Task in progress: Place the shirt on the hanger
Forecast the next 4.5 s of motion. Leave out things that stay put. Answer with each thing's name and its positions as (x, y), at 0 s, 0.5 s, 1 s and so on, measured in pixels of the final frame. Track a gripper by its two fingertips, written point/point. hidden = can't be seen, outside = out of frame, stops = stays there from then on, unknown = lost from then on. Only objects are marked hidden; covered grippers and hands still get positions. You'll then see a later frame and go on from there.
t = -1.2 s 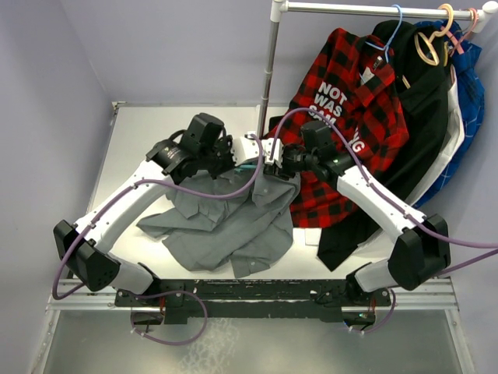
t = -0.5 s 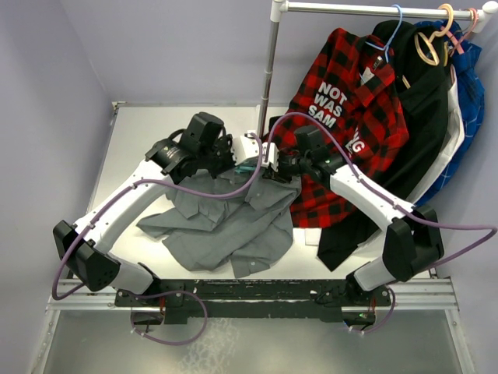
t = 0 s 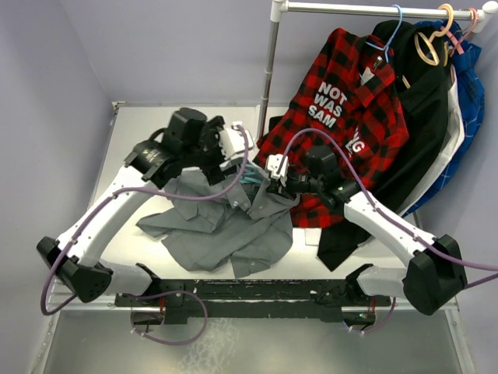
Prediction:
grey button-up shirt: (227, 216) (228, 206) (236, 186) (262, 162) (289, 155) (293, 154) (291, 144) (291, 133) (290, 133) (295, 136)
teal plastic hanger: (248, 177) (254, 164) (269, 132) (301, 93) (327, 76) (333, 63) (332, 45) (329, 31) (323, 32) (325, 37)
robot's left gripper: (219, 140)/(230, 170) (181, 128)/(199, 156) (204, 152)/(219, 179) (200, 139)/(220, 161) (200, 135)/(221, 157) (201, 135)/(222, 158) (201, 136)/(222, 159) (202, 134)/(223, 156) (200, 135)/(221, 157) (187, 136)/(211, 154)
robot's right gripper: (266, 188)/(266, 186) (275, 177)/(276, 176) (284, 153)/(285, 152) (319, 123)/(321, 122) (343, 111)/(345, 111) (347, 95)/(349, 94) (345, 70)/(348, 70) (344, 50)/(346, 50) (328, 55)/(330, 54) (323, 79)/(358, 76)

